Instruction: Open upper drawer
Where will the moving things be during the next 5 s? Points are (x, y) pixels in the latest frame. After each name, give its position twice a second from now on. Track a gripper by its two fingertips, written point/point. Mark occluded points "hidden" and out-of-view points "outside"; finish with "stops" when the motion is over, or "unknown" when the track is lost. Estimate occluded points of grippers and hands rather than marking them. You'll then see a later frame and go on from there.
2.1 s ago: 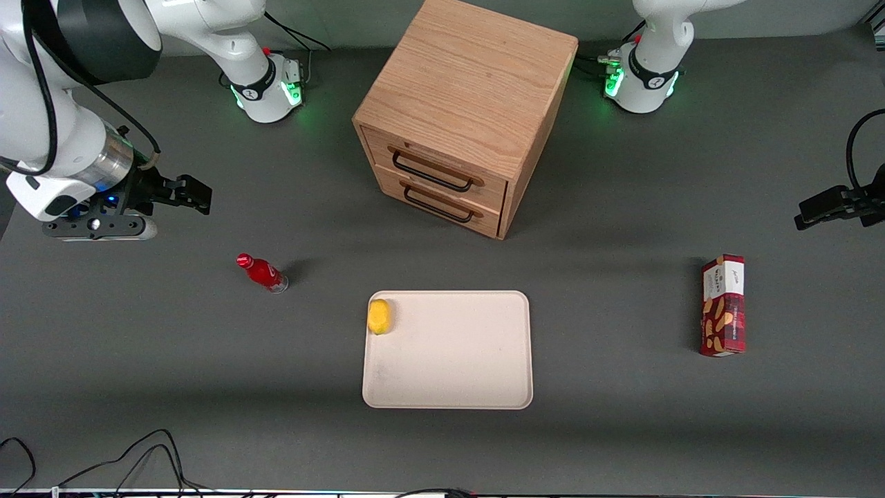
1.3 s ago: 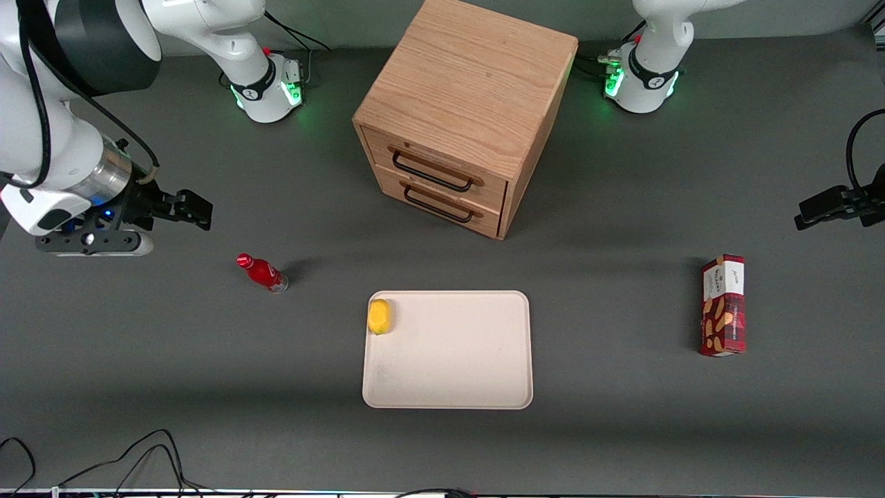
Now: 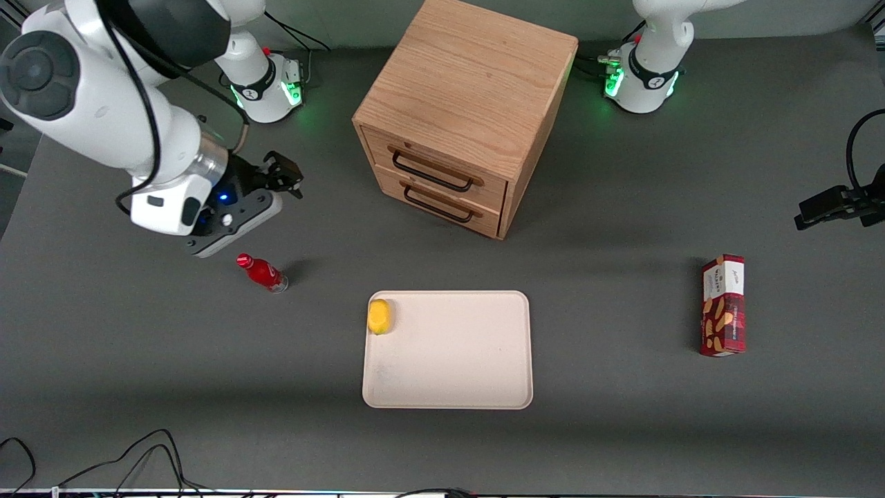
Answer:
wooden upper drawer with black handle: (459, 116) (459, 116) (459, 116) (459, 116) (459, 116) (459, 116) (459, 117) (458, 118) (458, 120) (450, 136) (444, 149)
gripper: (253, 224)/(299, 194) (315, 222)/(353, 188) (364, 220)/(391, 180) (394, 207)/(415, 166) (406, 203)/(425, 163) (408, 206)/(427, 167) (410, 211)/(430, 172) (414, 216)/(433, 178) (411, 219)/(431, 182) (400, 237)/(422, 200) (396, 251)/(419, 214)

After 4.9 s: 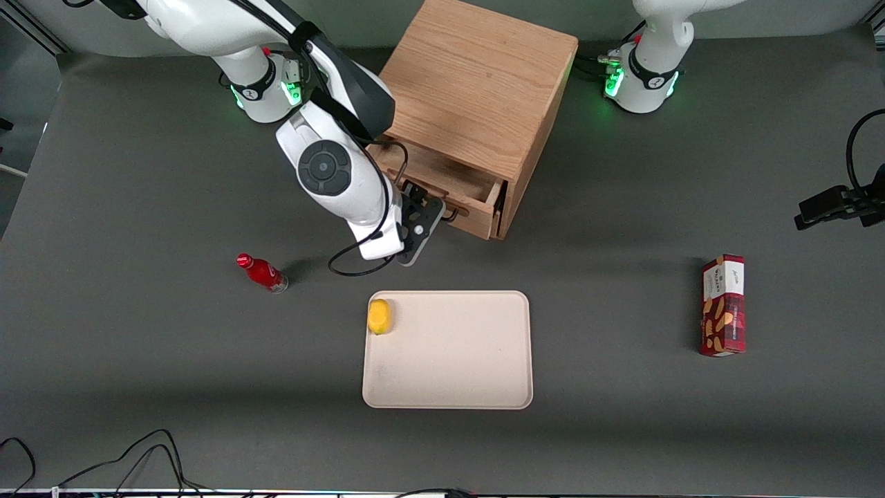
wooden upper drawer with black handle: (445, 145) (440, 158) (435, 168) (430, 178) (426, 187) (422, 194) (419, 200) (417, 206) (415, 210) stops
gripper: (399, 247)/(421, 210) (389, 260)/(411, 223) (382, 271)/(405, 233) (379, 282)/(403, 245) (373, 292)/(397, 255) (369, 299)/(393, 262) (361, 304)/(387, 267) (354, 307)/(379, 270) (351, 312)/(378, 275) (336, 320)/(365, 282) (305, 314)/(336, 274)

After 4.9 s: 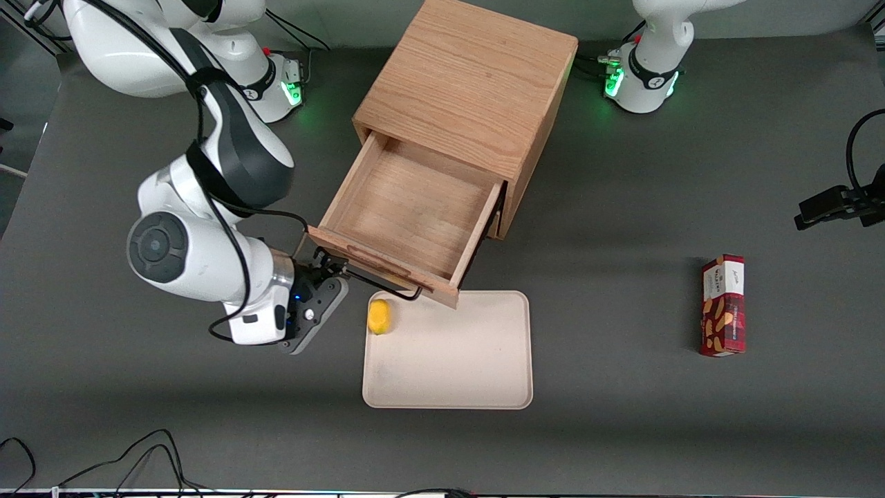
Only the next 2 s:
gripper: (315, 317)/(346, 277) (269, 271)/(303, 231) (180, 204)/(226, 177) (128, 179)/(177, 173) (125, 171)/(176, 164)

